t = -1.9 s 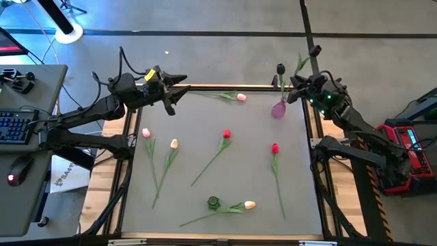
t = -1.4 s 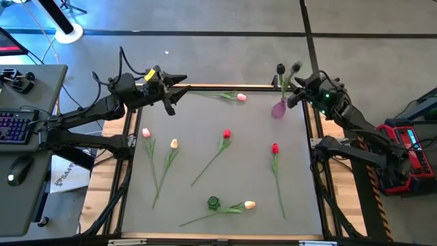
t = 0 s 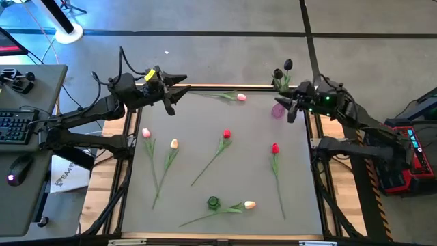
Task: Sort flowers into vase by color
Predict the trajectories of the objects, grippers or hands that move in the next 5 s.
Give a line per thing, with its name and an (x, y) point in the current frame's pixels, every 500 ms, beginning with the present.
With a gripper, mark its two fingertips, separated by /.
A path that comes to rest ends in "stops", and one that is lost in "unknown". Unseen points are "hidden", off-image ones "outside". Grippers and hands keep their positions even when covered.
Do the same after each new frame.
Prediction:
robot's right gripper: (275, 98)/(277, 93) (266, 108)/(269, 103) (253, 125)/(257, 122) (241, 149)/(245, 147) (230, 171)/(234, 171) (231, 194)/(236, 199) (232, 201)/(237, 205) (236, 208)/(242, 212) (239, 212)/(245, 215) (240, 206)/(246, 209) (245, 210)/(251, 213)

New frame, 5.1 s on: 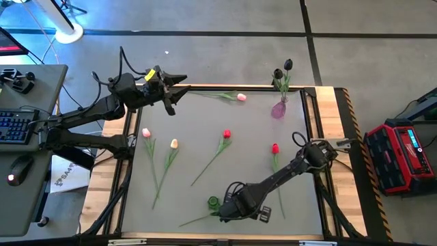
cream tulip: (221, 213) (221, 213) (223, 216) (230, 215) (234, 211) (236, 210) (237, 209) (239, 204) (245, 191) (258, 164) (279, 130)
robot's right gripper: (244, 211)/(250, 214) (240, 208)/(245, 211) (243, 207)/(249, 209) (250, 196)/(255, 199) (249, 192)/(255, 195) (248, 192)/(249, 193) (250, 191)/(250, 191) (251, 184)/(251, 184) (257, 170)/(257, 170) (269, 140)/(269, 140) (284, 113)/(284, 113)

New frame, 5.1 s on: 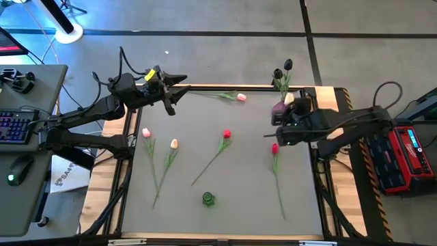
cream tulip: (283, 124) (290, 100) (291, 85) (293, 70) (291, 69) (291, 71) (290, 73) (289, 79) (288, 86) stops
robot's right gripper: (286, 107)/(286, 107) (293, 82)/(293, 82) (307, 60)/(307, 60) (300, 47)/(300, 47) (296, 49)/(296, 49) (295, 53)/(300, 53) (298, 56)/(307, 55) (288, 81)/(295, 80) (296, 85)/(301, 84) (289, 92)/(294, 91) (249, 104)/(254, 102)

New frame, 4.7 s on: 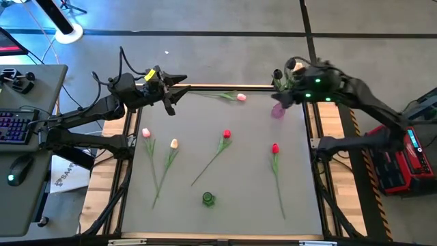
robot's left gripper: (187, 77)/(191, 86) (187, 77)/(191, 86) (187, 77)/(191, 86) (188, 78)/(191, 86) (187, 78)/(191, 86) (190, 88)/(190, 95) (193, 112)/(191, 117) (174, 141)/(179, 145) (161, 146)/(168, 150) (163, 159)/(171, 162) (166, 160)/(172, 164)
robot's right gripper: (271, 96)/(276, 94) (240, 114)/(245, 111) (233, 123)/(238, 118) stops

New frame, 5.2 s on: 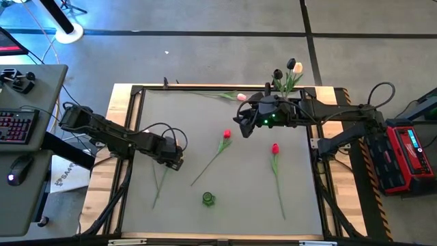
cream tulip: (165, 172) (171, 172) (188, 155) (204, 139) (215, 130) (215, 130) (220, 131) (229, 124) (240, 122) (252, 122) (269, 114)
robot's left gripper: (167, 161)/(171, 163) (176, 162)/(177, 162) (199, 135)/(199, 135) (211, 124)/(211, 124) (219, 128)/(219, 129) (219, 126)/(218, 128) (205, 116)/(206, 124) (175, 106)/(177, 113) (178, 113)/(179, 120) stops
robot's right gripper: (233, 119)/(239, 114) (241, 116)/(246, 113) (228, 119)/(231, 116) (217, 125)/(218, 120) (215, 126)/(216, 122) (216, 125)/(216, 125) (219, 124)/(219, 124) (229, 117)/(229, 117) (233, 116)/(233, 116) (241, 131)/(241, 131) (272, 105)/(272, 105)

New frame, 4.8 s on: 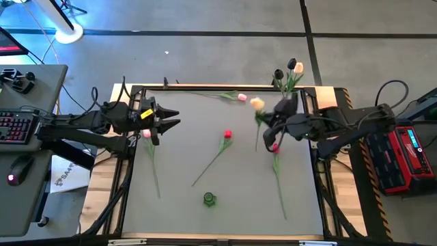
cream tulip: (259, 122) (285, 102) (294, 86) (296, 77) (293, 77) (290, 82) (292, 77) (293, 77) (290, 83) (288, 87) (289, 87)
robot's right gripper: (258, 117)/(258, 117) (288, 97)/(288, 97) (302, 78)/(302, 78) (303, 66)/(303, 66) (297, 66)/(297, 66) (293, 73)/(293, 73) (298, 66)/(298, 66) (301, 65)/(301, 65) (299, 74)/(299, 74) (293, 80)/(293, 80) (291, 83)/(298, 82)

